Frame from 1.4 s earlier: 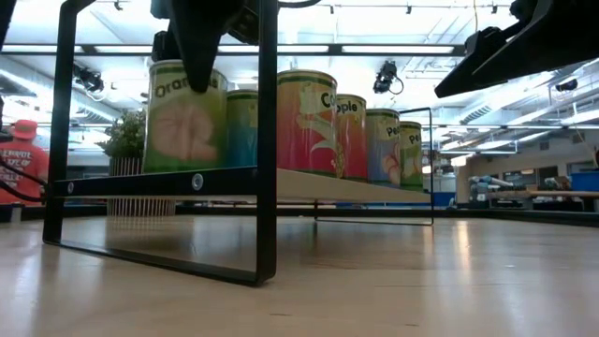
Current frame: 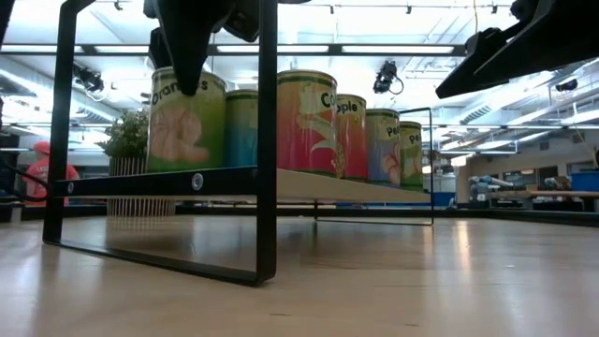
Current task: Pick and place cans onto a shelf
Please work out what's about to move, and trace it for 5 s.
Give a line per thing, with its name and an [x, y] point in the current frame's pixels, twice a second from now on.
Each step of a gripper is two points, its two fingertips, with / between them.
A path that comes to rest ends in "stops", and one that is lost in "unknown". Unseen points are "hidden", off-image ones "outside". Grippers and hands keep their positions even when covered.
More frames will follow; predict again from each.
green oranges can: [186, 125] [187, 124] [189, 123] [190, 122] [196, 120] [201, 118] stops
robot's left gripper: [181, 114]/[192, 98] [183, 114]/[188, 90] [183, 113]/[186, 85] [189, 115]/[193, 89] [202, 80]/[203, 27] [247, 19]/outside outside [189, 2]/outside [165, 26]/outside [167, 62]/[142, 30] [167, 58]/[142, 31]
robot's right gripper: [472, 82]/[436, 95] [472, 82]/[436, 95] [472, 82]/[436, 95] [474, 82]/[437, 96] [476, 80]/[437, 95] [495, 65]/[442, 85] [480, 36]/[435, 69] [484, 7]/[446, 47] [492, 20]/[458, 57] [479, 22]/[457, 54] [479, 20]/[456, 56]

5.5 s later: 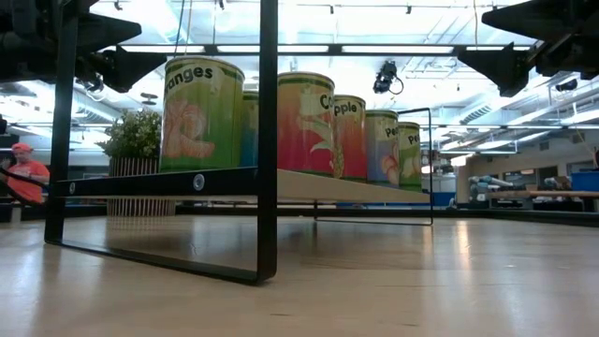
robot's right gripper: [479, 20]/[456, 56] [479, 20]/[456, 56] [479, 20]/[456, 56] [479, 20]/[456, 56] [479, 20]/[456, 56] [479, 20]/[456, 56] [479, 20]/[456, 56] [479, 21]/[456, 56] outside/[466, 29] stops

